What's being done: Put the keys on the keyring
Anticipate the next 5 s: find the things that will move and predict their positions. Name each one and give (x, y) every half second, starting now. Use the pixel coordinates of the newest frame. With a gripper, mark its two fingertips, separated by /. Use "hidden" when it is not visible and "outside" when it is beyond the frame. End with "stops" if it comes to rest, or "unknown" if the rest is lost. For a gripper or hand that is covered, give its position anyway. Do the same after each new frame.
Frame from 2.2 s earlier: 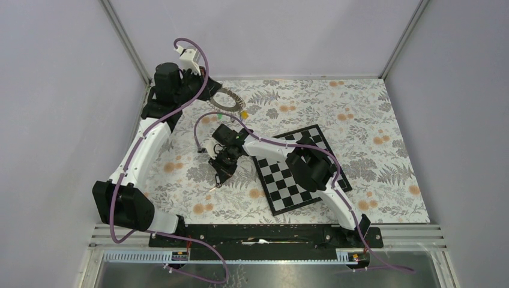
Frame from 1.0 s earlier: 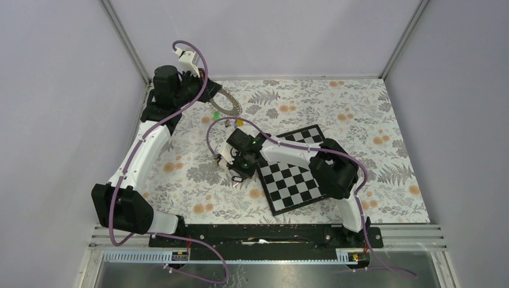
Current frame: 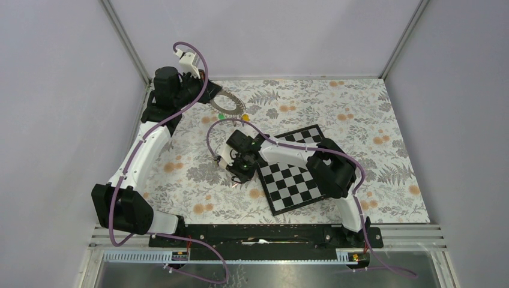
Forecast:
large metal keyring with tagged keys: (227, 103) (224, 104) (226, 104) (227, 105) (228, 106) (230, 106) (240, 116) (259, 138) (267, 138) stops
key with black tag: (236, 181) (236, 181) (236, 181) (236, 181) hidden hidden (275, 123) stops
robot's left gripper: (220, 87)/(221, 87) (221, 87)/(221, 87) (221, 89)/(221, 89) (222, 89)/(222, 89) (225, 90)/(225, 90) (224, 86)/(224, 86) (239, 101)/(239, 101) (259, 122)/(259, 122) (268, 122)/(268, 122) stops
robot's right gripper: (243, 182)/(243, 181) (243, 182)/(243, 181) (241, 180)/(242, 180) (241, 180)/(242, 180) (242, 176)/(242, 176) (260, 143)/(260, 143) (277, 115)/(277, 115) (275, 109)/(275, 109) (275, 111)/(275, 111) stops

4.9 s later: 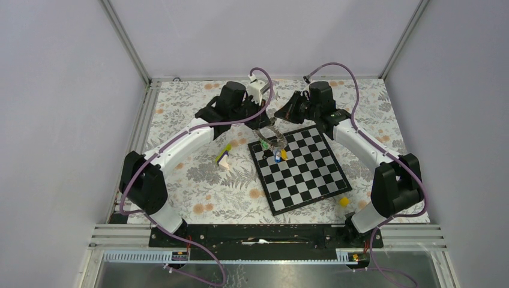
large metal keyring with tagged keys: (270, 137) (267, 141) (266, 146) (267, 150) stops
key with black tag: (273, 120) (272, 127) (272, 135) stops
robot's left gripper: (271, 123)/(271, 123) (266, 125)/(266, 125) (266, 130)/(266, 130) stops
robot's right gripper: (275, 114)/(275, 114) (273, 120)/(273, 120) (270, 129)/(270, 129) (269, 132)/(269, 132) (270, 128)/(270, 128) stops

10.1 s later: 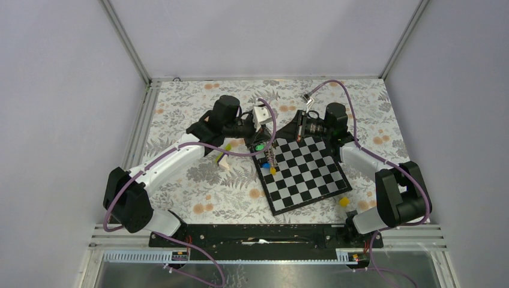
large metal keyring with tagged keys: (270, 153) (269, 153) (269, 153) (269, 154) (271, 160) (273, 165) (270, 159) (270, 154) (255, 136) (241, 123) (246, 129)
key with black tag: (275, 142) (275, 142) (275, 143) (274, 143) (274, 144) (274, 143) (274, 144) (276, 147) (286, 162) (296, 177) (297, 179)
robot's left gripper: (272, 137)/(272, 137) (272, 139)/(272, 139) (272, 140)/(272, 140) (271, 141)/(271, 141) (271, 145)/(271, 146) (274, 155)/(274, 155) (269, 144)/(269, 144) (269, 137)/(269, 137) (248, 120)/(248, 120) (241, 110)/(241, 110) (243, 112)/(244, 112)
robot's right gripper: (274, 134)/(274, 134) (273, 134)/(273, 134) (273, 135)/(273, 135) (272, 136)/(272, 136) (271, 138)/(271, 138) (270, 136)/(270, 136) (275, 138)/(275, 138) (276, 140)/(276, 140) (286, 149)/(286, 149) (295, 173)/(295, 173) (300, 174)/(301, 174)

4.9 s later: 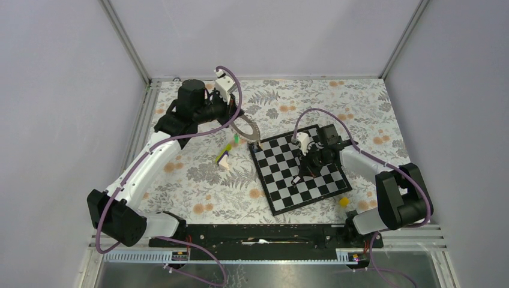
key with black tag: (297, 179) (297, 179) (297, 179) (297, 179) (298, 178) (299, 164) hidden hidden (300, 179) stops
robot's right gripper: (300, 174)/(300, 174) (302, 175)/(304, 172) (300, 171)/(303, 164) (300, 177)/(301, 171) (301, 175)/(301, 175) (304, 159)/(304, 159) (302, 174)/(303, 169) (298, 178)/(301, 168) (291, 179)/(291, 168) (294, 183)/(292, 173) (294, 180)/(294, 178)

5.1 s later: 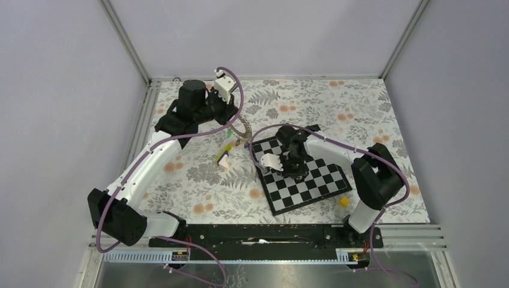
large metal keyring with tagged keys: (240, 127) (241, 128) (240, 132) (239, 139) (247, 144) (252, 146) stops
robot's left gripper: (238, 109)/(238, 109) (239, 109)/(239, 110) (239, 109)/(239, 110) (239, 109)/(239, 110) (239, 110)/(239, 110) (235, 113)/(241, 119) (232, 118)/(244, 131) (245, 144)/(248, 156) (258, 142)/(260, 153) (266, 131)/(266, 142) (267, 133)/(266, 147)
robot's right gripper: (294, 178)/(294, 178) (300, 175)/(299, 171) (299, 182)/(299, 173) (297, 179)/(297, 177) (294, 179)/(294, 175) (294, 184)/(295, 173) (293, 180)/(293, 178) (299, 173)/(299, 173) (308, 180)/(310, 175) stops

